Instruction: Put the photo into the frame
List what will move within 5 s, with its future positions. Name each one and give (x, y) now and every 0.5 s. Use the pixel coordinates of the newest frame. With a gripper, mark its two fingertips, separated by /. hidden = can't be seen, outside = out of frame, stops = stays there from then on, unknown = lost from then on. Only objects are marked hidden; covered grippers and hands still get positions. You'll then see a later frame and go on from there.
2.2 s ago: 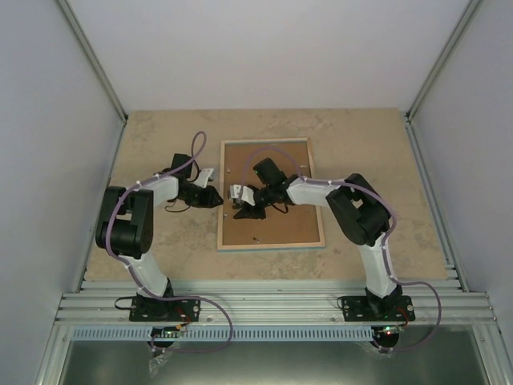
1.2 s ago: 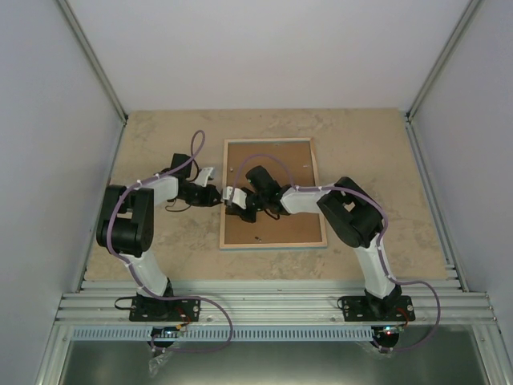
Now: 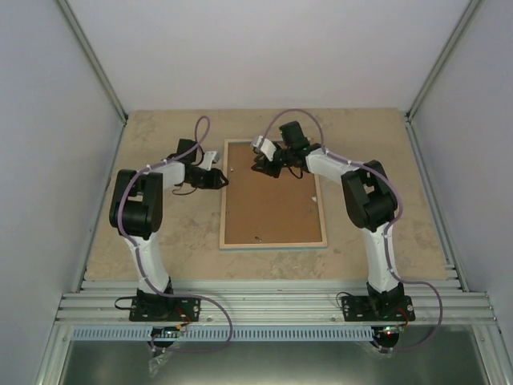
wooden picture frame with brown backing: (271, 193) (272, 202) (273, 209) (273, 209) (273, 209) (273, 209) (273, 210) (276, 211) stops
robot's left gripper: (221, 183)/(227, 183) (224, 193)/(228, 193) (226, 193)/(230, 194) (226, 193)/(230, 194) (226, 193)/(230, 194) (226, 192)/(230, 193) (227, 192)/(231, 193) stops
robot's right gripper: (252, 169)/(254, 162) (253, 179)/(255, 173) (242, 184)/(242, 179) (239, 180)/(239, 177) (235, 180)/(236, 176) (236, 177)/(236, 177) (238, 179)/(239, 174) (239, 181)/(240, 176) (240, 183)/(240, 180) (240, 180)/(241, 179) (241, 173)/(242, 172)

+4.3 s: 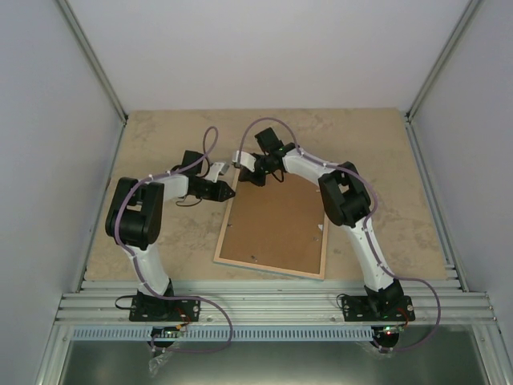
wooden picture frame with brown backing: (277, 213) (277, 213) (277, 213) (277, 213) (277, 213) (267, 208) (261, 208) stops
robot's left gripper: (231, 195)/(235, 196) (231, 194)/(234, 195) (223, 191)/(233, 192) (227, 169)/(242, 179) (229, 172)/(243, 184) (236, 176)/(249, 190) (266, 188)/(276, 204) stops
robot's right gripper: (240, 180)/(240, 179) (241, 174)/(242, 174) (243, 176)/(247, 166) (302, 166)/(312, 155) (321, 197)/(333, 191) (303, 179)/(311, 173) (299, 176)/(305, 171) (296, 181)/(305, 173) (293, 179)/(303, 170) (294, 176)/(301, 170) (290, 173)/(300, 168)

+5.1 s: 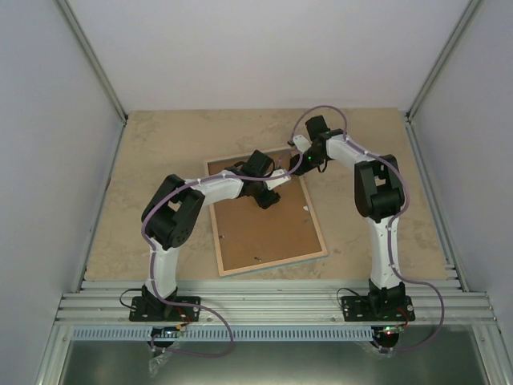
robot's left gripper: (268, 187)/(277, 202) (268, 187)/(277, 201) (269, 188)/(278, 202) (274, 177)/(284, 188) (285, 171)/(294, 178) (290, 173)/(293, 176) (293, 177)/(296, 180) (284, 169)/(291, 175) (292, 171)/(296, 175) (294, 174)/(295, 175) (280, 167)/(288, 176)
robot's right gripper: (290, 172)/(299, 167) (293, 169)/(298, 167) (291, 169)/(297, 166) (309, 167)/(316, 164) (304, 192)/(309, 190) (304, 191)/(308, 190) (305, 190)/(308, 189) (305, 189)/(308, 188) stops

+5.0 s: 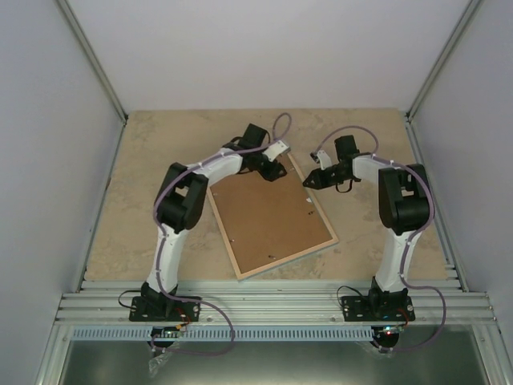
robot's left gripper: (277, 165)/(285, 174) (284, 190)/(290, 201) (304, 204)/(308, 215) (311, 210)/(312, 212) (315, 213)/(316, 216) (307, 207)/(309, 214) (312, 204)/(314, 210) (312, 203)/(314, 212) (313, 207)/(313, 209) (310, 201)/(314, 208) (278, 201)/(282, 217)
robot's right gripper: (305, 184)/(307, 184) (312, 183)/(318, 181) (323, 207)/(327, 204) (322, 208)/(323, 208) (322, 207)/(322, 207) (322, 207)/(322, 207) (322, 207)/(322, 207) (322, 207)/(322, 207) (322, 207)/(322, 207) (322, 207)/(322, 207) (321, 202)/(326, 197)

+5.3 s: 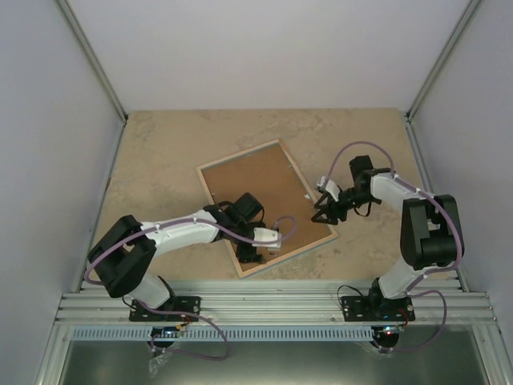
wooden picture frame with brown backing: (264, 205) (263, 204) (262, 203) (261, 202) (262, 202) (264, 202) (265, 202) (267, 192) (269, 180) stops
robot's left gripper: (267, 240)/(265, 263) (258, 232)/(260, 255) (225, 169)/(240, 182) (225, 139)/(237, 151) (244, 143)/(253, 156) (250, 143)/(257, 155) (256, 145)/(258, 148) (248, 136)/(257, 150) (234, 184)/(241, 206) (254, 212)/(257, 235) (256, 217)/(256, 232)
robot's right gripper: (313, 220)/(315, 207) (310, 251)/(305, 233) (300, 249)/(297, 240) (300, 250)/(298, 245) (301, 250)/(299, 245) (302, 250)/(300, 246) (303, 250)/(301, 245) (300, 245)/(298, 241) (290, 230)/(289, 226) stops

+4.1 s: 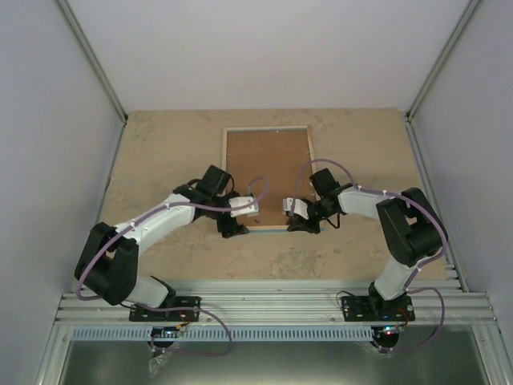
robot's left gripper: (244, 208)/(248, 231) (254, 215)/(256, 236) (256, 220)/(256, 232) (257, 227)/(257, 231) (246, 216)/(249, 232) (227, 164)/(244, 190) (253, 159)/(266, 186) (287, 218)/(288, 239) (294, 226)/(294, 233) (293, 222)/(294, 230) (295, 223)/(295, 227)
robot's right gripper: (288, 229)/(288, 225) (287, 229)/(287, 225) (287, 229)/(287, 225) (287, 229)/(287, 225) (287, 229)/(287, 225) (285, 214)/(287, 193) (317, 160)/(335, 137) (343, 168)/(361, 161) (343, 179)/(356, 184) (342, 179)/(354, 188) (332, 183)/(341, 194)

